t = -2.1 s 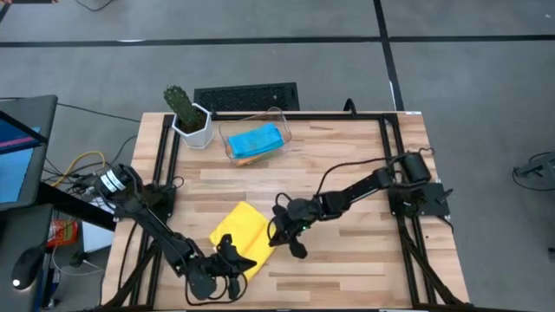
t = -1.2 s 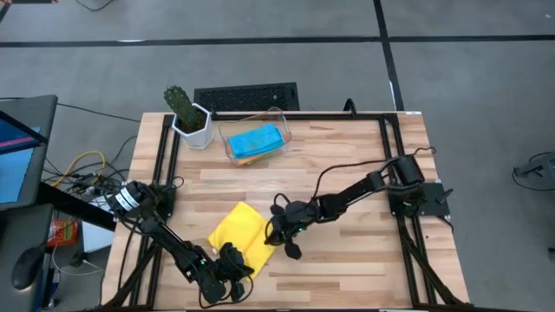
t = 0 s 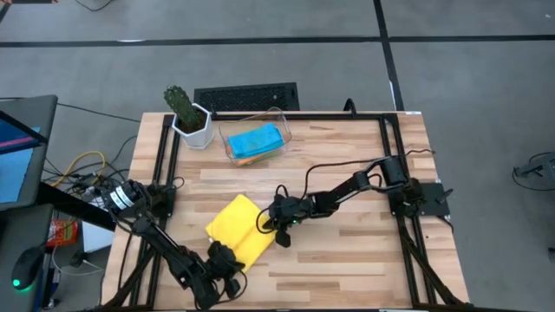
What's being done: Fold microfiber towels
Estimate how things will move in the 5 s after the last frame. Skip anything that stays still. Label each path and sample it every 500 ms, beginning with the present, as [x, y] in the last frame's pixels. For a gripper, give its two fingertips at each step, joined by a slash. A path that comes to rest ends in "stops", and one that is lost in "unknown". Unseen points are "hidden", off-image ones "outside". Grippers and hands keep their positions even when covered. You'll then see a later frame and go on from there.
robot's left gripper: [244, 265]/[244, 265] [245, 256]/[245, 256] [243, 257]/[243, 257] [243, 258]/[243, 258] [240, 264]/[240, 264] [242, 264]/[242, 264] [241, 267]/[241, 267] [217, 222]/[218, 222] [206, 228]/[215, 230] [207, 226]/[216, 228] [209, 224]/[215, 225]
robot's right gripper: [263, 226]/[263, 226] [263, 225]/[263, 224] [259, 223]/[259, 222] [265, 217]/[265, 216] [261, 213]/[261, 212] [269, 234]/[270, 233] [262, 223]/[262, 222] [249, 203]/[251, 193] [241, 198]/[245, 186] [244, 198]/[248, 187] [247, 197]/[250, 189]

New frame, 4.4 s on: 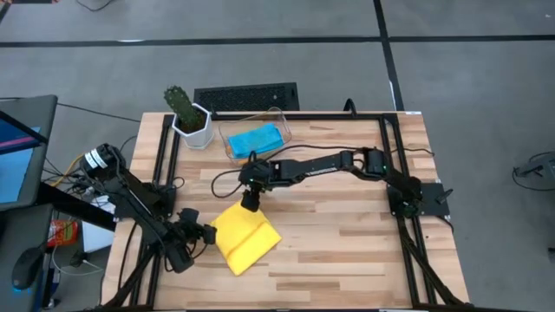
yellow microfiber towel: [243, 237] [245, 238] [245, 237] [246, 237] [246, 237] [246, 237] [246, 237] [246, 236] [248, 232] stops
robot's left gripper: [207, 227]/[216, 228] [208, 224]/[215, 225] [210, 221]/[215, 222] [213, 219]/[217, 220] [209, 219]/[214, 220] [212, 224]/[218, 226] [206, 228]/[217, 229] [212, 221]/[219, 222] [216, 221]/[217, 222] [219, 218]/[219, 218] [223, 219]/[223, 219]
robot's right gripper: [244, 195]/[248, 184] [247, 199]/[250, 190] [253, 196]/[258, 185] [251, 199]/[256, 186] [251, 198]/[256, 186] [252, 202]/[258, 190] [252, 203]/[257, 190] [254, 203]/[259, 191] [257, 197]/[257, 197] stops

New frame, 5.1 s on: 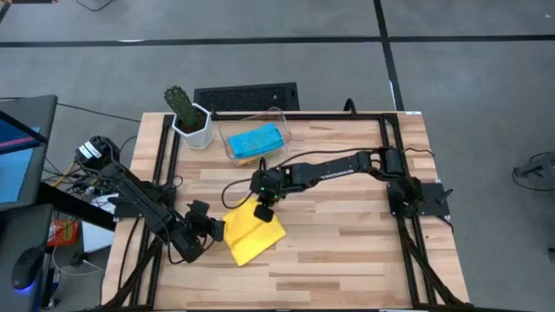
yellow microfiber towel: [252, 231] [255, 236] [256, 241] [256, 242] [257, 244] stops
robot's left gripper: [225, 222]/[225, 222] [233, 233]/[233, 233] [235, 246]/[235, 246] [239, 261]/[239, 261] [244, 264]/[244, 264] [244, 267]/[244, 267] [243, 269]/[244, 279] [255, 259]/[252, 272] [266, 230]/[265, 240] stops
robot's right gripper: [259, 199]/[259, 199] [270, 214]/[270, 214] [282, 229]/[282, 228] [283, 233]/[283, 231] [284, 237]/[285, 225] [287, 239]/[289, 227] [282, 252]/[289, 239] [265, 273]/[269, 260] [263, 267]/[266, 258] [260, 259]/[264, 250] [257, 259]/[260, 249]

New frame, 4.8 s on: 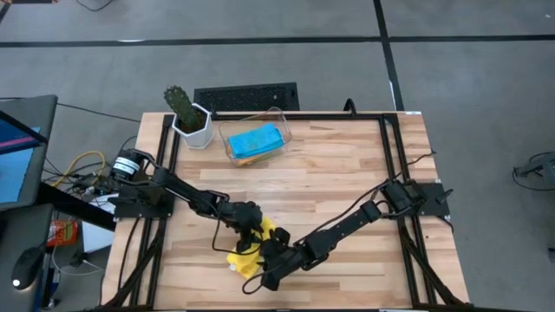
robot's left gripper: [263, 233]/[262, 242] [264, 231]/[263, 241] [264, 230]/[264, 240] [264, 230]/[264, 239] [264, 231]/[263, 241] [265, 236]/[265, 244] [259, 248]/[259, 258] [254, 253]/[255, 263] stops
robot's right gripper: [257, 263]/[260, 253] [258, 258]/[261, 249] [261, 259]/[261, 258] [257, 269]/[257, 266] [257, 269]/[258, 256] [264, 249]/[266, 243] [272, 243]/[274, 239] [271, 241]/[273, 237] [273, 229]/[277, 217] [270, 233]/[275, 218] [274, 233]/[277, 226]

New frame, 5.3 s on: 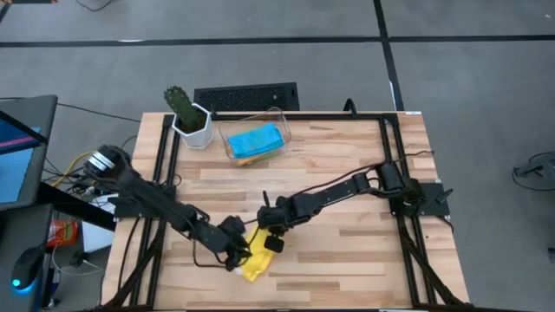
yellow microfiber towel: [258, 250] [253, 208] [248, 155] [250, 135] [246, 133] [243, 132] [249, 134] [253, 135] stops
robot's left gripper: [250, 248]/[252, 256] [231, 222]/[233, 228] [225, 215]/[227, 221] [225, 212]/[227, 218] [224, 212]/[227, 217] [225, 209]/[227, 214] [225, 208]/[227, 214] [224, 207]/[227, 213] [224, 207]/[227, 213] [224, 204]/[227, 210] [223, 199]/[222, 207]
robot's right gripper: [274, 232]/[275, 231] [264, 195]/[264, 195] [254, 137]/[254, 137] [256, 118]/[256, 118] [236, 121]/[237, 121] [255, 125]/[255, 125] [262, 132]/[265, 129] [266, 115]/[273, 109] [237, 136]/[239, 132] [244, 145]/[246, 142] [294, 108]/[294, 103]

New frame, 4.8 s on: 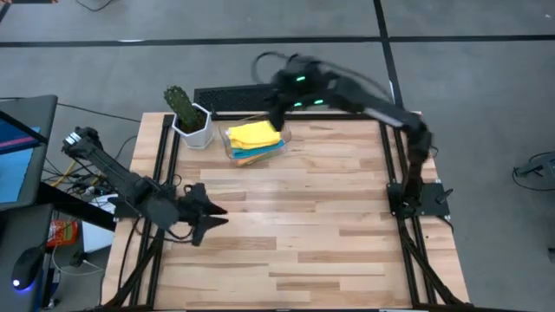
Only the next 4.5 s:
robot's left gripper: [228, 212]/[229, 219] [194, 172]/[190, 181] [182, 175]/[176, 182] [194, 193]/[187, 198] [197, 196]/[190, 201] [193, 194]/[185, 200] [206, 196]/[201, 203] [215, 181]/[213, 187] [216, 170]/[216, 175] [215, 169]/[216, 175]
robot's right gripper: [257, 110]/[258, 107] [366, 118]/[367, 112] [386, 143]/[385, 140] [358, 156]/[357, 154] [371, 146]/[369, 143] [380, 142]/[379, 139] [372, 147]/[373, 144] [357, 158]/[358, 155] [353, 155]/[355, 153] [354, 153]/[355, 150]

